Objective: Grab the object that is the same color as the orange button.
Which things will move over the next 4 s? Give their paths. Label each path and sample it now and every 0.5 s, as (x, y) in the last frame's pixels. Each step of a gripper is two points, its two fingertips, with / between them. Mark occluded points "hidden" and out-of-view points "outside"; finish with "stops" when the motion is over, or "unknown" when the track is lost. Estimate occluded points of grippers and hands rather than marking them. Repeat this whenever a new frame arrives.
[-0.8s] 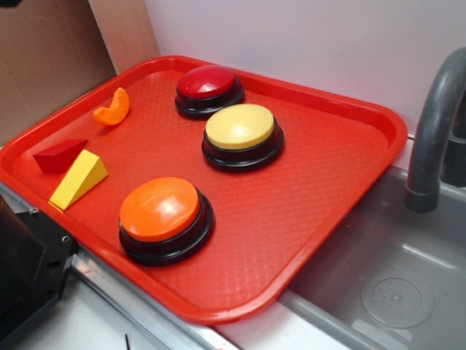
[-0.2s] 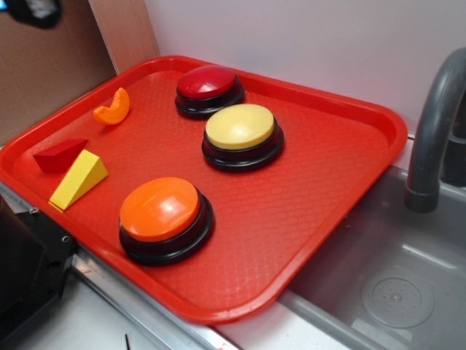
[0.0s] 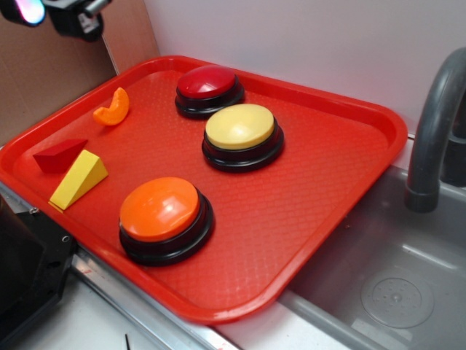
robot's right gripper: (42, 27)/(87, 37) (30, 73)/(79, 72) (81, 103)/(125, 108) (87, 113)/(130, 119) (92, 103)/(133, 108) (88, 73)/(122, 87) (98, 100)/(129, 118) (107, 108)/(136, 125) (112, 118)/(129, 127)

